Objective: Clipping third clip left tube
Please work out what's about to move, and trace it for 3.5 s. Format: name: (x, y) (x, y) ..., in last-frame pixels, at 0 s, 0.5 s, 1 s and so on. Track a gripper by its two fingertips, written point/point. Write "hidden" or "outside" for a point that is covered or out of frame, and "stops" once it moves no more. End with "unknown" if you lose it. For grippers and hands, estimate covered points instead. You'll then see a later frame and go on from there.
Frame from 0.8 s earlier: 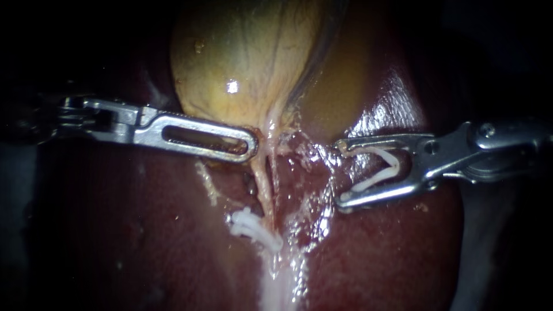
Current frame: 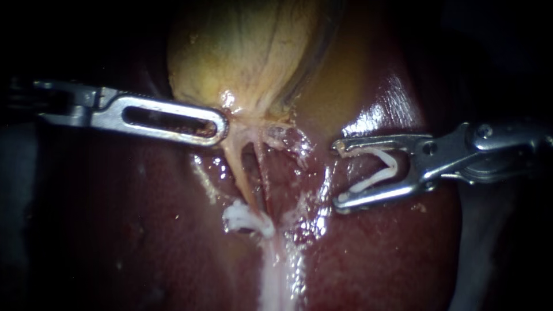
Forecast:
white surgical clip: (369, 171) (348, 175) (298, 181) (273, 185) (247, 190) (226, 191) (222, 176) (223, 161)
pair of white clips: (247, 219) (246, 219) (246, 219) (247, 219) (247, 219) (247, 218) (247, 211) (249, 204)
right gripper: (334, 146)/(334, 206) (314, 149)/(312, 209) (269, 156)/(263, 213) (248, 164)/(237, 216) (227, 171)/(212, 218) (208, 175)/(191, 217) (199, 162)/(189, 199) (196, 155)/(192, 172)

